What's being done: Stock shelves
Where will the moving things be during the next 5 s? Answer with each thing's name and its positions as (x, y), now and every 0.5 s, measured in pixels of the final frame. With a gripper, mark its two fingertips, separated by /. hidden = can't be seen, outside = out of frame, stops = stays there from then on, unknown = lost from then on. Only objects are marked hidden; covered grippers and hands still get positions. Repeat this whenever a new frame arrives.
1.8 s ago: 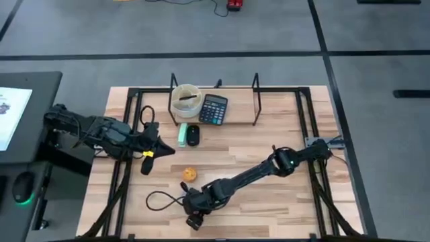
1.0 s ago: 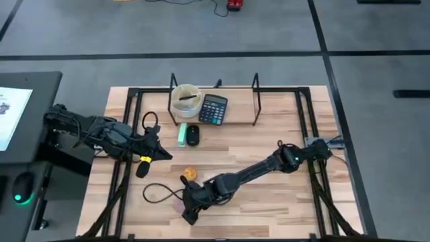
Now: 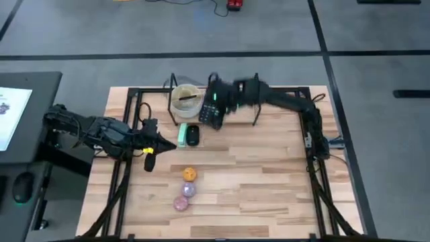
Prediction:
black calculator: (213, 110) (213, 110) (213, 110) (212, 110) (211, 110) (218, 93) (225, 117) (222, 140) (217, 160) (212, 175) (211, 173)
left gripper: (177, 146)/(176, 148) (178, 130)/(177, 132) (178, 121)/(177, 123) (178, 121)/(177, 123) (177, 120)/(177, 122) (177, 120)/(177, 122) (179, 124)/(178, 126) (180, 131)/(180, 133) (181, 139)/(181, 141) (182, 145)/(182, 147) (182, 141)/(182, 143)
right gripper: (207, 111)/(214, 117) (215, 100)/(219, 106) (219, 94)/(222, 100) (219, 95)/(222, 100) (219, 96)/(221, 100) (229, 82)/(231, 86) (235, 101)/(236, 105) (231, 124)/(233, 128) (226, 145)/(227, 149) (221, 161)/(222, 166) (217, 158)/(220, 163)

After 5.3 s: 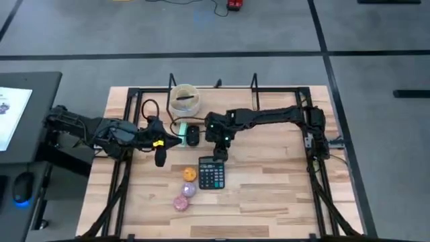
red-handled scissors: (185, 99) (185, 99) (185, 99) (185, 99) (186, 98) (188, 97) (189, 96) (189, 96) (189, 96) (187, 88) (182, 75)
pale blue pen: (185, 110) (185, 110) (185, 110) (185, 110) (187, 109) (189, 108) (191, 108) (191, 108) hidden (193, 106) (194, 105)
left gripper: (182, 140)/(181, 142) (184, 123)/(183, 125) (188, 109)/(188, 111) (179, 95)/(185, 102) (179, 92)/(185, 100) (181, 93)/(187, 101) (184, 93)/(189, 101) (186, 93)/(190, 99) (191, 93)/(192, 95) (188, 82)/(189, 84) (183, 66)/(185, 69)
right gripper: (214, 154)/(216, 161) (232, 118)/(232, 126) (249, 102)/(248, 110) (248, 106)/(247, 115) (246, 107)/(246, 115) (245, 106)/(244, 114) stops

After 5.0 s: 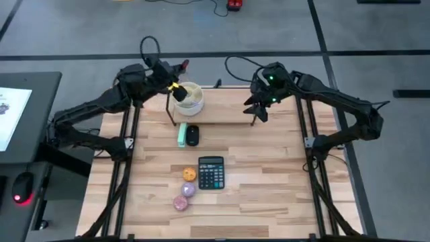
red-handled scissors: (182, 75) (174, 113) (167, 149) (160, 163) (150, 160) (143, 156) stops
left gripper: (183, 66)/(185, 69) (176, 102)/(177, 104) (170, 137)/(172, 138) (162, 151)/(164, 152) (153, 150)/(155, 151) (146, 147)/(150, 149) (148, 141)/(153, 145) (155, 132)/(160, 138) (162, 124)/(167, 131) (176, 115)/(181, 122) (188, 104)/(193, 112)
right gripper: (243, 104)/(243, 112) (242, 103)/(242, 112) (241, 103)/(241, 112) (241, 103)/(241, 112) (241, 104)/(241, 113) (240, 106)/(240, 115) (238, 105)/(238, 113) (235, 99)/(235, 108) (231, 93)/(231, 103) (229, 88)/(229, 97) (229, 79)/(229, 89)

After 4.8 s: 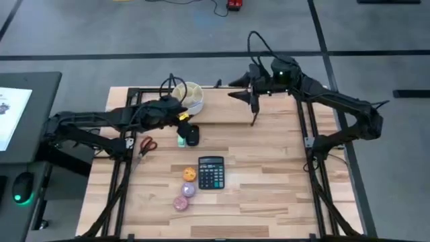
left gripper: (187, 109)/(193, 116) (188, 97)/(194, 105) (182, 94)/(188, 104) (176, 90)/(182, 104) (174, 91)/(179, 106) stops
right gripper: (228, 85)/(228, 94) (231, 71)/(231, 82) (223, 79)/(223, 89) (215, 88)/(214, 97) (207, 94)/(205, 102) (201, 97)/(199, 106) (199, 100)/(197, 109) (197, 102)/(195, 110) (195, 103)/(194, 110) (193, 102)/(192, 108) (192, 101)/(191, 108)

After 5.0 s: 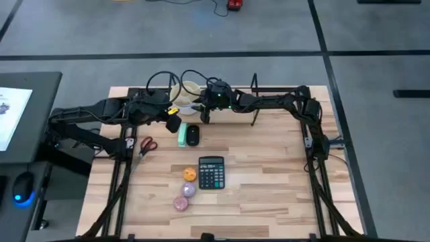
round cream pen holder: (186, 98) (186, 98) (183, 99) (183, 99) (183, 99) (183, 99) (183, 99) (183, 99) (180, 100) (178, 100) (173, 102)
left gripper: (174, 91)/(179, 107) (174, 91)/(179, 107) (174, 91)/(179, 107) (174, 91)/(179, 107) (174, 91)/(179, 107) (177, 108)/(183, 121) (181, 105)/(183, 118) (179, 103)/(181, 116) (178, 104)/(180, 114) (178, 105)/(179, 113) (175, 105)/(177, 111)
right gripper: (192, 101)/(191, 108) (192, 102)/(191, 107) (192, 104)/(191, 106) (192, 104)/(191, 110) (191, 104)/(191, 114) (208, 89)/(207, 98) (225, 81)/(224, 90) (225, 89)/(224, 97) stops

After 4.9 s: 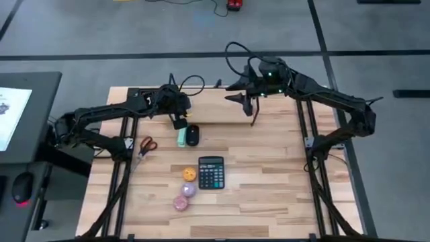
round cream pen holder: (176, 101) (161, 105) (152, 108) stops
pale blue pen: hidden hidden hidden hidden hidden hidden hidden (146, 108) (144, 113) (155, 161) (151, 174)
left gripper: (177, 106)/(179, 112) (167, 104)/(169, 109) (157, 106)/(160, 111) (147, 115)/(150, 119) (145, 115)/(149, 121) (146, 116)/(149, 119) (148, 114)/(150, 116) (145, 102)/(147, 104) (143, 102)/(145, 104) (156, 151)/(158, 152) (153, 165)/(155, 166)

